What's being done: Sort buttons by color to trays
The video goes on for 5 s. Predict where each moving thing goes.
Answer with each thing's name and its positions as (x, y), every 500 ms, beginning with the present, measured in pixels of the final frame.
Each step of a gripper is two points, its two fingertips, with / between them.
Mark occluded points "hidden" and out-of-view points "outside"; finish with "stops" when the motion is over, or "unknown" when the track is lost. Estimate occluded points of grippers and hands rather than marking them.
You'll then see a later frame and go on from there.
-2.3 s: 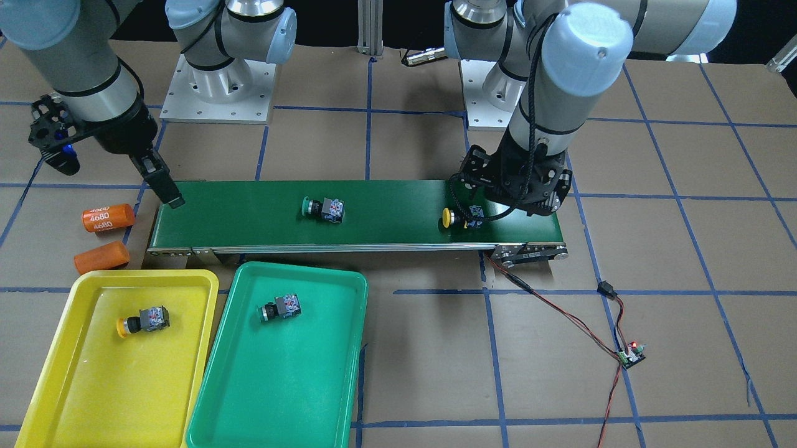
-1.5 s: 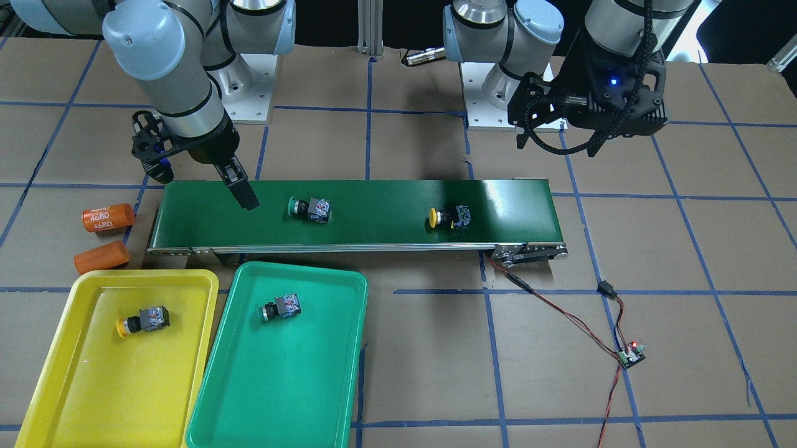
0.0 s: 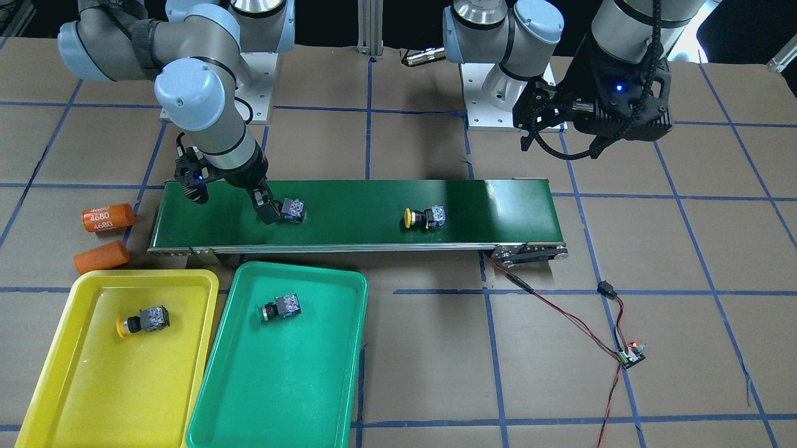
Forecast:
green-capped push button: (284, 209) (276, 207) (268, 206) (265, 237) (262, 277) (261, 316) (270, 323) (279, 330) (285, 335) stops
yellow-capped push button: (425, 218) (416, 218) (407, 218) (397, 218) (388, 219) (378, 219) (369, 219) (359, 219) (350, 219) (340, 219) (331, 219)
robot's right gripper: (276, 217)/(263, 181) (275, 221)/(261, 184) (274, 215)/(265, 194) (268, 219)/(260, 202) (264, 259)/(256, 242) (270, 319)/(261, 301) (279, 335)/(267, 310) (273, 296)/(254, 258) (258, 230)/(238, 191) (255, 218)/(236, 179) (257, 218)/(239, 178)

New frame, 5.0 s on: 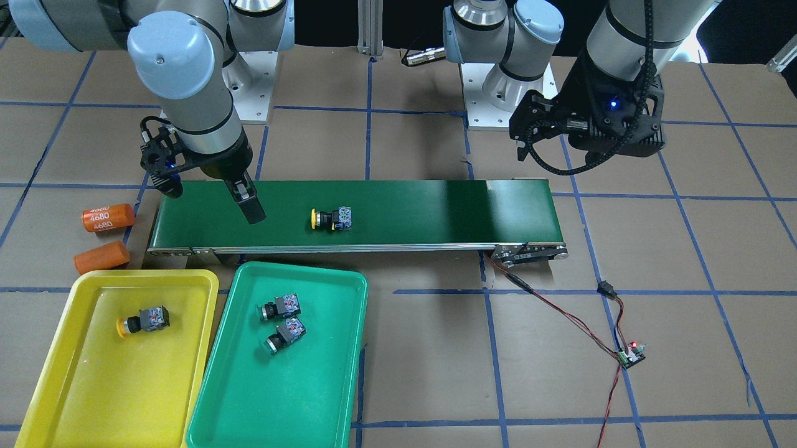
yellow-capped push button: (331, 219) (322, 219) (313, 219) (303, 220) (294, 220) (282, 221) (271, 221) (241, 251) (203, 296) (164, 342) (165, 346)
robot's right gripper: (257, 218)/(239, 178) (268, 214)/(252, 175) (282, 219)/(267, 183) (288, 222)/(273, 186) (289, 227)/(274, 192) (289, 235)/(274, 201) (282, 229)/(275, 214) (240, 239)/(233, 223) (174, 305)/(166, 288) (158, 336)/(141, 309) (155, 254)/(123, 217)

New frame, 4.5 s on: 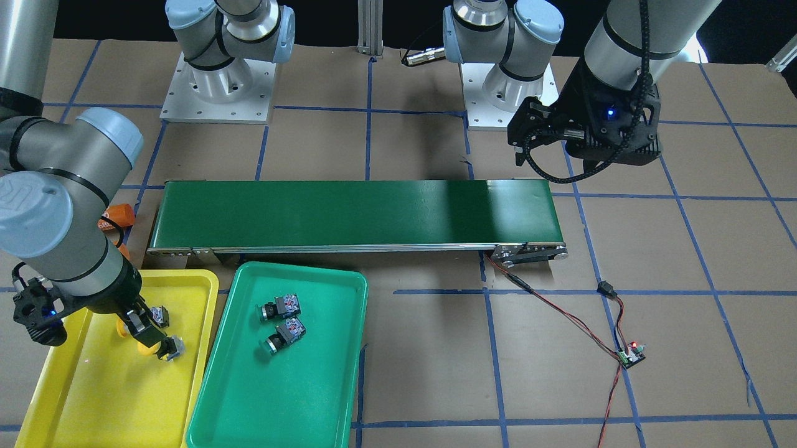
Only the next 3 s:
robot's right gripper: (158, 333)/(140, 303) (154, 241)/(120, 205) (177, 134)/(128, 109) (226, 100)/(168, 91) (229, 101)/(167, 100) (224, 112)/(161, 112) (235, 111)/(175, 113)

